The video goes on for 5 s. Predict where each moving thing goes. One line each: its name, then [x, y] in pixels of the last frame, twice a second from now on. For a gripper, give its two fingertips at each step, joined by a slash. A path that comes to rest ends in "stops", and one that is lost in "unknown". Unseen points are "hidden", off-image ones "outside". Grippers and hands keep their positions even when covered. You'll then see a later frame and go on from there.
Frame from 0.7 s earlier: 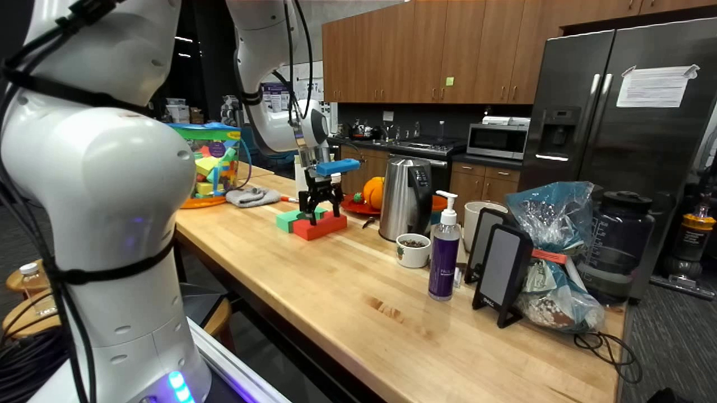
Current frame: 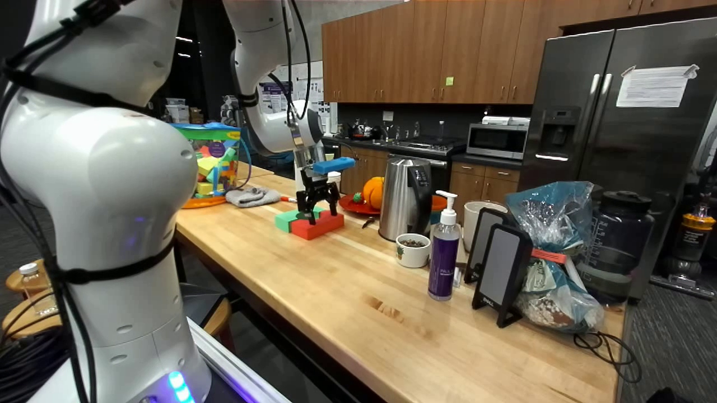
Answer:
red rectangular block: [317, 225] [315, 224] [313, 223] [309, 221] [306, 221] stops
gripper: [334, 217]/[315, 225] [331, 216]/[313, 224] [329, 215]/[311, 223] [324, 211]/[305, 221] [319, 206]/[300, 219] [315, 196]/[295, 211] [312, 193]/[293, 209] [317, 210]/[300, 225] [315, 211]/[298, 226] [293, 223]/[274, 235] [289, 220]/[269, 231]

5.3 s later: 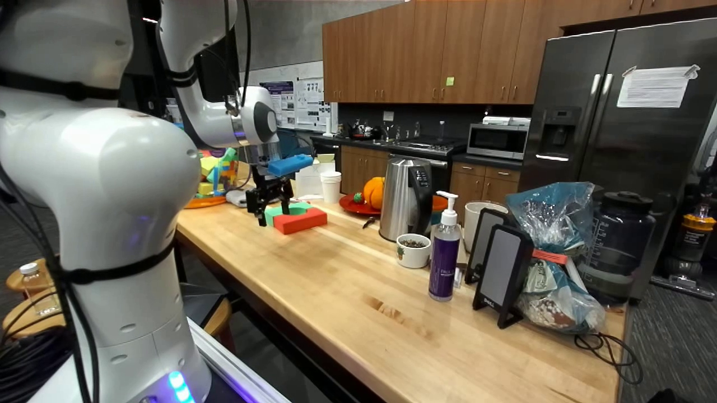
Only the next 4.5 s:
gripper: [286, 215]/[265, 226] [268, 198]/[244, 205] [260, 186]/[235, 191] [253, 188]/[233, 193] stops

